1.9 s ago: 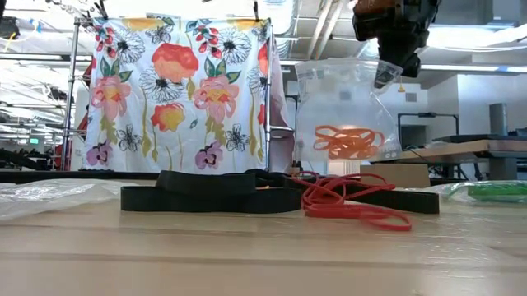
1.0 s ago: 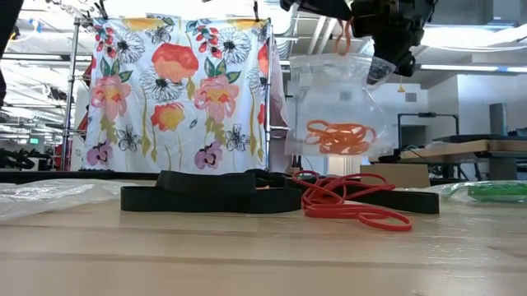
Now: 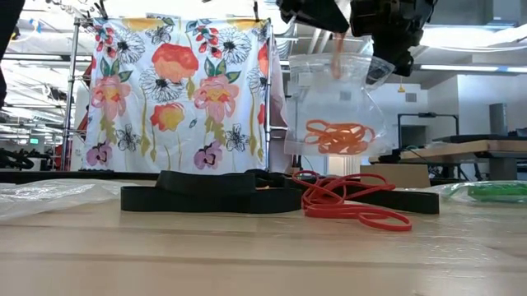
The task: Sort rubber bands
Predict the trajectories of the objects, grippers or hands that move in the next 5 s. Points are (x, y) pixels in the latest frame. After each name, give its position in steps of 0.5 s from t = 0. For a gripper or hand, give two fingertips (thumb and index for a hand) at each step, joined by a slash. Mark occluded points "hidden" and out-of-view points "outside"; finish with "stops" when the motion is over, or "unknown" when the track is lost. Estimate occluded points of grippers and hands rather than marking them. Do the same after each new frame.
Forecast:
clear plastic zip bag: (338, 105) (337, 104) (334, 103) (319, 93) (319, 94) (320, 94) (321, 94) stops
thin orange rubber band: (338, 56) (360, 118) (358, 117) (344, 106) (345, 107) (346, 107) (346, 108) (348, 110) stops
wide orange rubber band: (276, 187) (276, 187) (276, 187) (276, 187) hidden (280, 163) (290, 171) (307, 186) (319, 195) stops
wide black rubber band: (366, 197) (366, 197) (366, 197) (366, 197) (351, 189) (351, 173) (351, 170) (344, 179) (339, 192) (339, 202) (341, 202)
red rubber band: (357, 215) (357, 215) (357, 215) (357, 215) (357, 215) (357, 215) (354, 215) (349, 214) (347, 212) stops
tangled red rubber bands: (338, 190) (338, 190) (338, 190) (338, 190) (332, 191) (325, 185) (322, 187) (322, 196) (322, 203) stops
robot's left gripper: (343, 31)/(346, 29) (315, 35)/(318, 29) (288, 124)/(288, 125) (285, 163)/(292, 163) (275, 193)/(283, 196) (274, 180)/(275, 180) (269, 94)/(269, 94) (275, 39)/(273, 36) (277, 75)/(278, 68) (298, 198)/(303, 206) (292, 161)/(297, 167)
robot's right gripper: (369, 81)/(369, 81) (369, 81)/(369, 81) (365, 79)/(365, 79) (352, 70)/(352, 70) stops

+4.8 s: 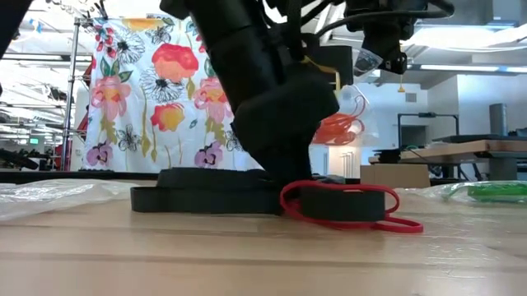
clear plastic zip bag: (324, 95) (324, 95) (324, 95) (324, 95) (324, 95) (324, 95) (329, 99) (335, 102) (334, 99) (331, 96) (327, 92)
thin orange rubber band: (351, 112) (350, 111) (349, 111) (349, 110) (349, 110) (350, 110) (356, 114) (361, 118) (361, 115) (359, 112) (356, 109)
wide orange rubber band: (321, 196) (321, 196) (321, 196) (321, 196) (307, 179) (295, 8) (307, 92) (319, 177) stops
tangled red rubber bands: (323, 203) (323, 203) (323, 203) (323, 203) (319, 186) (317, 82) (312, 139) (306, 195) stops
robot's left gripper: (297, 203)/(302, 211) (305, 149)/(311, 152) (307, 175)/(316, 180) (302, 203)/(311, 210) (309, 154)/(309, 154) (302, 22)/(302, 22) (341, 102)/(345, 107) (276, 105)/(274, 115) (199, 60)/(201, 60) (265, 69)/(268, 59) (293, 140)/(299, 132)
robot's right gripper: (355, 73)/(355, 73) (354, 72)/(354, 72) (354, 72)/(354, 72) (354, 71)/(354, 71) (354, 71)/(354, 71) (355, 71)/(355, 71) (365, 78)/(365, 78) (366, 77)/(366, 77) (369, 72)/(369, 72) (360, 69)/(360, 69) (359, 66)/(359, 66)

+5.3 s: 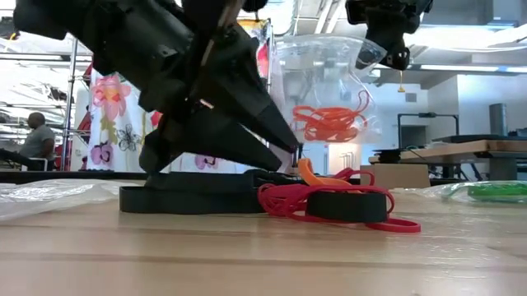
wide orange rubber band: (321, 177) (322, 178) (322, 178) (323, 179) (325, 177) (325, 177) (325, 177) (325, 178) (319, 97) (321, 29) (331, 8)
human hand: outside outside outside (450, 110)/(453, 117) (439, 131)/(436, 136) (438, 123)/(435, 129) (442, 86)/(444, 95) outside (519, 77)/(522, 84) (498, 97)/(499, 103) (463, 130)/(459, 136)
robot's left gripper: (279, 162)/(294, 145) (305, 203)/(340, 173) (310, 170)/(343, 140) (287, 184)/(317, 162) (261, 149)/(289, 120) (283, 160)/(318, 123) (300, 183)/(337, 149) (309, 176)/(325, 160) (319, 67)/(319, 67) outside outside

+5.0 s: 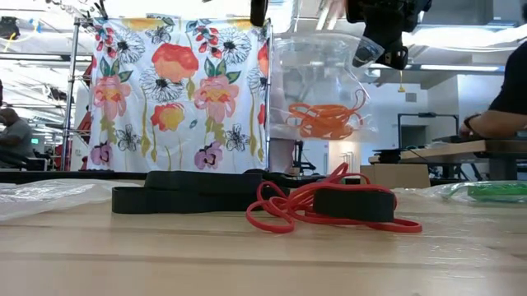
clear plastic zip bag: (323, 87) (324, 89) (318, 86) (317, 85) (317, 85) (305, 80) (290, 75) (285, 76) (285, 75) (285, 72) (289, 83)
thin orange rubber band: (351, 104) (351, 105) (343, 103) (343, 103) (342, 103) (329, 96) (313, 89) (307, 90) (306, 93) (306, 91) (312, 101)
wide orange rubber band: (331, 8) (321, 16) (333, 47) (329, 71) (325, 95) (312, 96) (297, 90) (293, 90) (293, 89) (294, 86) (300, 96)
human hand: (463, 130)/(459, 136) outside outside outside (445, 104)/(441, 113) outside outside outside outside (508, 94)/(503, 104) (506, 95)/(502, 104)
robot's left gripper: outside outside (336, 11)/(337, 11) (333, 18)/(341, 1) outside (217, 39)/(221, 37) (214, 53)/(215, 49) (220, 51)/(220, 46) (245, 73)/(246, 67) (243, 62)/(243, 45) (252, 76)/(254, 64)
robot's right gripper: (355, 63)/(355, 63) (354, 64)/(354, 64) (347, 63)/(347, 63) (347, 63)/(347, 63) (346, 62)/(346, 62) (319, 36)/(319, 36) (314, 46)/(314, 46) (321, 63)/(321, 63) (309, 63)/(309, 63) (311, 55)/(311, 57) (312, 59)/(312, 62)

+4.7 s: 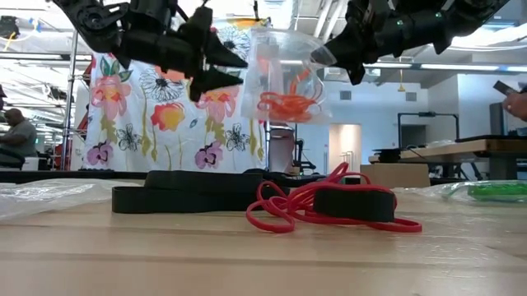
clear plastic zip bag: (287, 76) (291, 88) (291, 89) (288, 80) (288, 81) (285, 74) (283, 65) (281, 60) (279, 61) (264, 95) (261, 103)
thin orange rubber band: (309, 95) (314, 105) (313, 106) (309, 100) (309, 99) (307, 92) (306, 86) (305, 82) (302, 83) (285, 116) (279, 126)
wide orange rubber band: (296, 89) (302, 100) (302, 101) (300, 95) (300, 95) (298, 87) (295, 79) (293, 75) (290, 77) (275, 112) (272, 123)
human hand: (508, 94)/(503, 104) (505, 95)/(501, 103) (498, 97)/(493, 104) (482, 95)/(473, 103) (459, 95)/(450, 103) (444, 104)/(434, 112) (437, 109)/(427, 118) stops
robot's left gripper: (244, 83)/(248, 68) (241, 74)/(241, 64) (246, 67)/(246, 58) (248, 57)/(246, 46) (255, 56)/(255, 47) (256, 49)/(257, 40) (259, 36)/(260, 26) (259, 33)/(260, 28) (260, 30)/(260, 30) (257, 53)/(257, 53) (254, 58)/(254, 58)
robot's right gripper: (312, 56)/(311, 59) (313, 63)/(313, 65) (310, 56)/(310, 58) (309, 53)/(309, 55) (308, 47)/(308, 49) (307, 40)/(308, 42) (307, 36)/(307, 38) (307, 28)/(307, 31) (307, 30)/(307, 32) (307, 36)/(307, 51) (286, 25)/(285, 39)

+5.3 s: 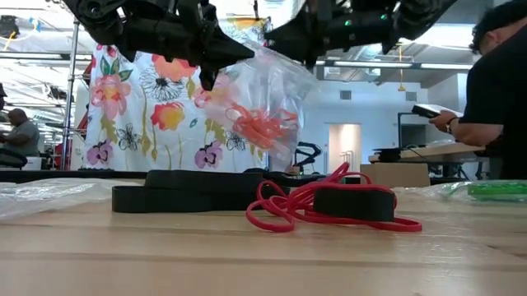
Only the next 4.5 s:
clear plastic zip bag: (262, 101) (260, 105) (259, 105) (262, 106) (265, 107) (266, 108) stops
thin orange rubber band: (279, 126) (278, 128) (276, 129) (278, 128) (281, 127) (283, 129) (288, 130) stops
wide orange rubber band: (273, 123) (270, 127) (269, 126) (272, 125) (275, 123) (276, 123) (280, 124) stops
robot's right gripper: (265, 37)/(266, 49) (252, 45)/(254, 55) (252, 47)/(253, 51) (252, 48)/(253, 50) (252, 48)/(253, 52) (252, 49)/(253, 53) (253, 51)/(253, 52) (256, 59)/(256, 59) (255, 54)/(255, 54) (255, 54)/(255, 55)

